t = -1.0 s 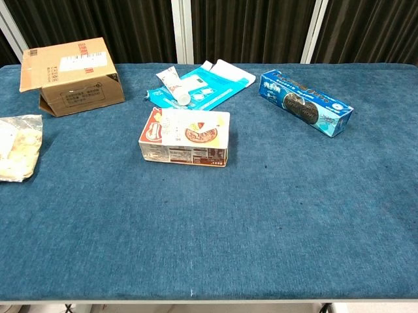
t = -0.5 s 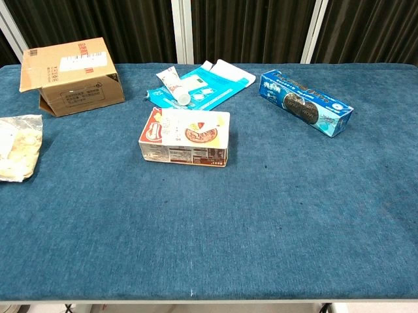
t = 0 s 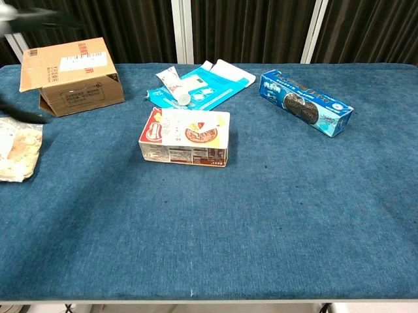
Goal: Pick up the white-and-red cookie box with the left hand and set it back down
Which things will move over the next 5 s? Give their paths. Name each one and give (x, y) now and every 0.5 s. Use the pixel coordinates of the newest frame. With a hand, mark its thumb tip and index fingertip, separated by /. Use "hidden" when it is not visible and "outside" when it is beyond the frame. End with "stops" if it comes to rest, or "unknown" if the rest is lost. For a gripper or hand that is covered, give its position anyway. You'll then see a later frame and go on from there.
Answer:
white-and-red cookie box: (185, 137) (185, 137) (185, 137) (185, 137) (192, 132) (211, 105) (209, 104) (197, 117) (180, 117) (176, 118) (176, 118)
white-and-black robot hand: (44, 121)/(84, 25) (150, 134)/(179, 65) (195, 156)/(213, 100) (210, 162)/(220, 110) (222, 151)/(227, 105) (238, 109)/(234, 63) (226, 91)/(216, 56) (204, 108)/(197, 70) (184, 115)/(180, 58) (172, 124)/(181, 55) (164, 107)/(186, 33)

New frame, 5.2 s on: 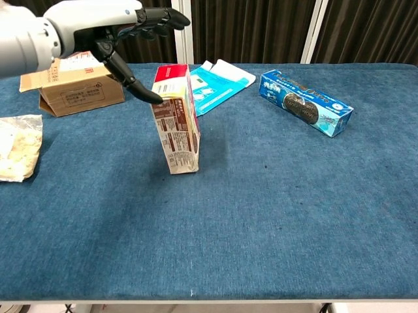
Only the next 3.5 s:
white-and-red cookie box: (176, 118) (174, 117) (168, 116) (167, 100) (189, 76) (190, 112) (188, 131) (187, 135)
white-and-black robot hand: (161, 100)/(188, 23) (171, 115)/(201, 55) (168, 119)/(193, 67) (165, 98)/(180, 59) (175, 68)/(180, 33) (175, 114)/(179, 77) (168, 140)/(172, 87) (125, 118)/(130, 48)

